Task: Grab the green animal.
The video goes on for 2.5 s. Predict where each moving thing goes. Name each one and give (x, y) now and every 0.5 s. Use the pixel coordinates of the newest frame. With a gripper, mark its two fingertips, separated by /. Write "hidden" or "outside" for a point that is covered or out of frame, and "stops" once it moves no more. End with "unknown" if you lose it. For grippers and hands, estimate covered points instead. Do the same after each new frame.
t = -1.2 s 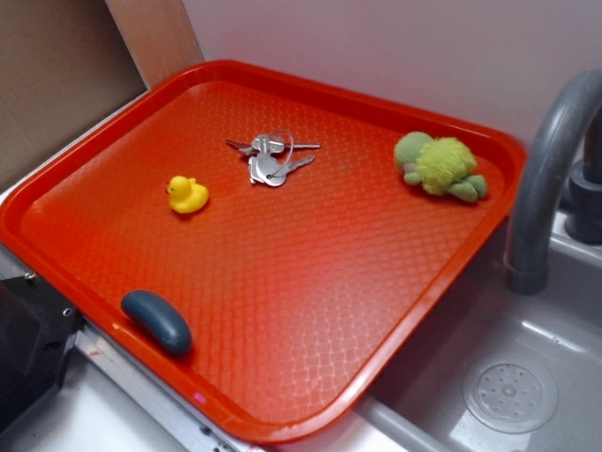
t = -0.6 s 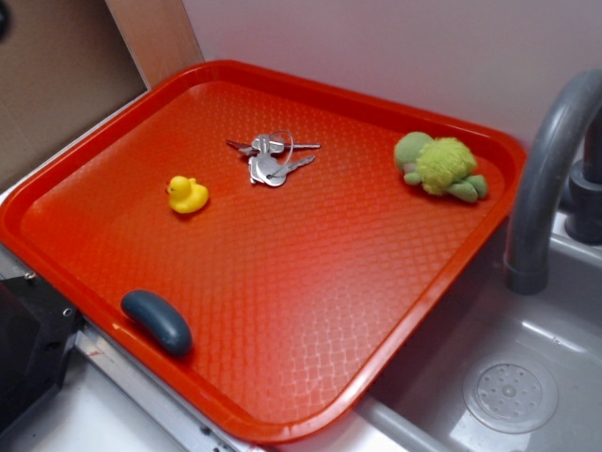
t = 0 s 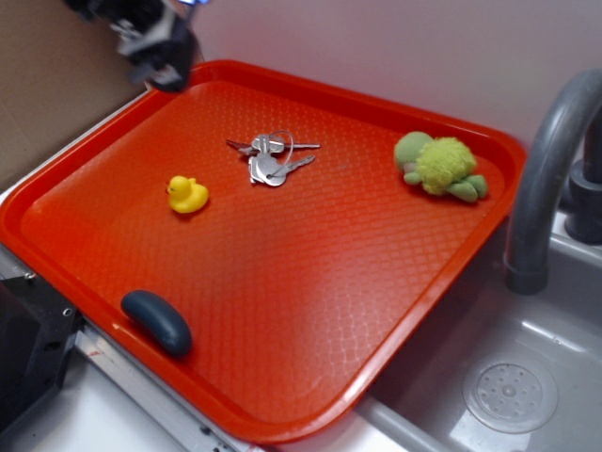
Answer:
green plush turtle: (439, 167) (439, 167) (439, 167) (431, 167) (340, 98) (250, 29)
robot's right gripper: outside/(210, 33) (388, 21)/(358, 80) (461, 102)/(428, 150) (464, 142)/(433, 186) (433, 131)/(413, 169) outside/(230, 26)

